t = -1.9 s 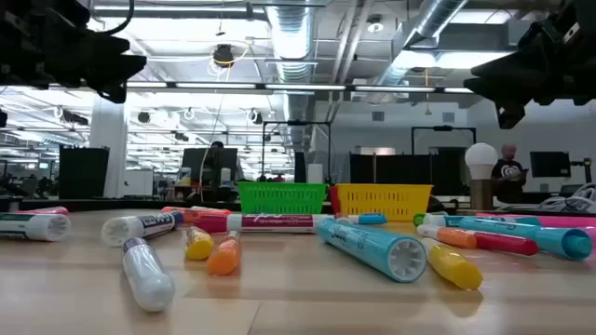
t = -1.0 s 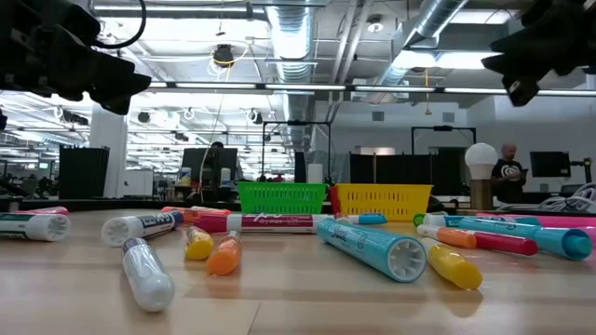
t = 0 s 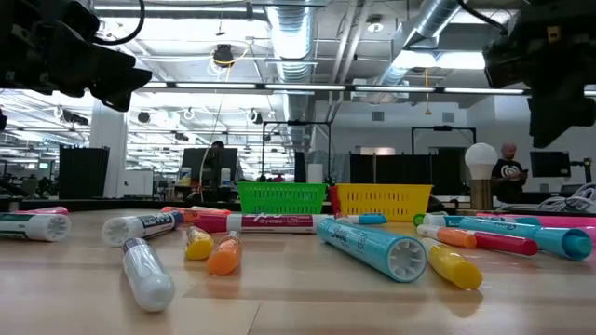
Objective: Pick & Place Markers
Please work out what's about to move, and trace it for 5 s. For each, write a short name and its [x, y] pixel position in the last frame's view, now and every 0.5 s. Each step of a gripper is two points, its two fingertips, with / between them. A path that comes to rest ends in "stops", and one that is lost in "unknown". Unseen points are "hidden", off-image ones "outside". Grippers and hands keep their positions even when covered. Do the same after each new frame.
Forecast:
robot's right gripper: [538, 140]/[541, 150] [515, 154]/[522, 161] [507, 151]/[514, 159] [501, 146]/[512, 160] [492, 138]/[508, 162] [517, 185]/[535, 191] [523, 220]/[540, 213] [518, 238]/[534, 227] [515, 239]/[533, 228] [484, 237]/[509, 232] [479, 237]/[501, 232]

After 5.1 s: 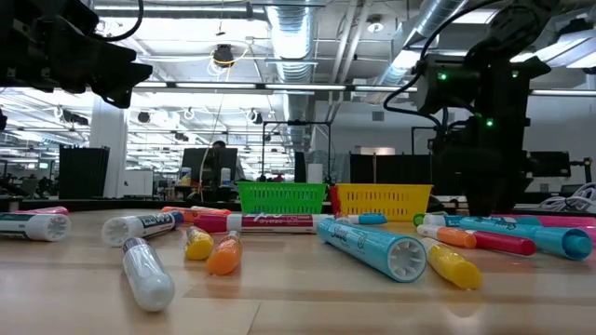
pink highlighter: [540, 222] [540, 222] [540, 222] [540, 222] [540, 222] [541, 222] [543, 205] [492, 138] [428, 60] [428, 13] [409, 71]
robot's right gripper: [484, 238]/[501, 231] [486, 238]/[498, 230] [496, 240]/[514, 233] [523, 242]/[546, 236] [521, 241]/[549, 237] [530, 238]/[536, 237] [536, 218]/[543, 217] [474, 152]/[481, 155] [401, 57]/[402, 66] outside/[410, 10] [394, 73]/[395, 81]

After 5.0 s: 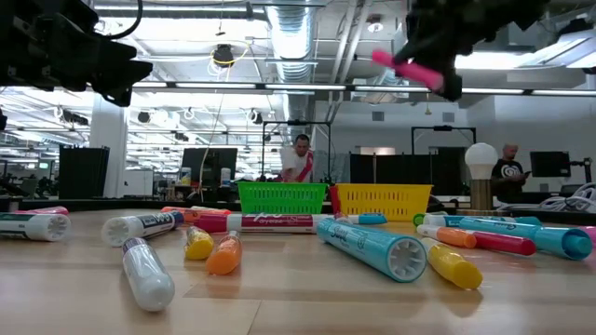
pink highlighter: [409, 71] [377, 119] [376, 157] [379, 181] hidden hidden hidden hidden hidden hidden hidden
robot's left gripper: [154, 69]/[136, 55] [155, 71]/[137, 57] [155, 76]/[138, 62] [156, 80]/[139, 68] [157, 82]/[139, 69] stops
robot's right gripper: [394, 73]/[395, 81] [365, 121]/[367, 124] [372, 163]/[372, 163] [377, 188]/[377, 188] [379, 194]/[379, 193] [378, 194]/[379, 192] [349, 160]/[350, 160] [345, 134]/[344, 135] [342, 117]/[339, 123] [379, 94]/[375, 102] [433, 98]/[428, 106]

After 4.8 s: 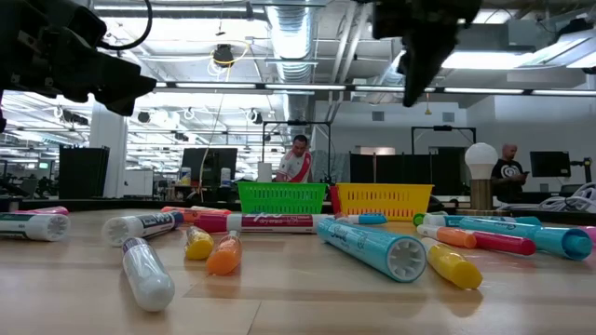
blue Sharpie highlighter: [523, 234] [523, 234] [523, 234] [523, 234] [523, 234] [523, 234] [525, 234] [532, 234] [533, 230] [515, 152] hidden
robot's right gripper: [413, 100]/[410, 106] [456, 99]/[449, 109] [479, 130]/[473, 139] [499, 122]/[503, 141] [499, 158]/[533, 173] [462, 176]/[502, 189] [483, 236]/[526, 239] [498, 240]/[528, 240] [503, 239]/[513, 239] [473, 171]/[484, 174] [434, 14]/[439, 25]

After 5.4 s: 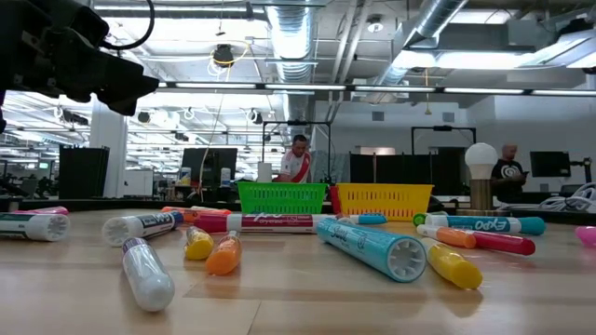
blue Sharpie highlighter: hidden hidden [389, 26] [373, 104] [374, 160] [375, 185] hidden hidden hidden hidden hidden
robot's right gripper: outside outside [376, 28]/[377, 34] [359, 109]/[361, 110] [362, 166]/[363, 165] [366, 192]/[366, 191] [368, 193]/[368, 191] [366, 184]/[366, 181] [354, 110]/[354, 110] [387, 51]/[387, 51] [410, 19]/[410, 19]

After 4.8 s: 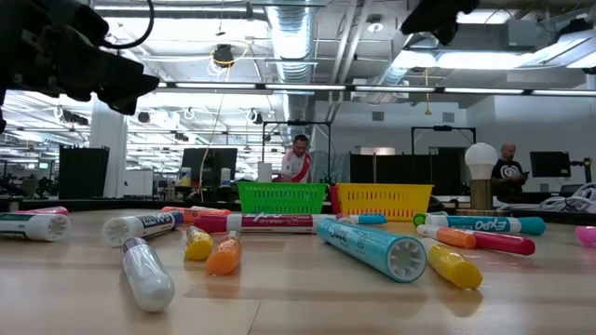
robot's left gripper: [160, 83]/[143, 71] [161, 76]/[144, 63] [163, 61]/[146, 46] [176, 35]/[160, 11] [225, 48]/[212, 14] [228, 107]/[228, 75] [178, 148]/[196, 123] [122, 133]/[144, 112] [126, 119]/[149, 93] [131, 126]/[159, 102] [27, 150]/[67, 144]
robot's right gripper: [404, 31]/[404, 31] [422, 18]/[422, 18] [452, 2]/[452, 2] outside [487, 2]/[487, 2] stops

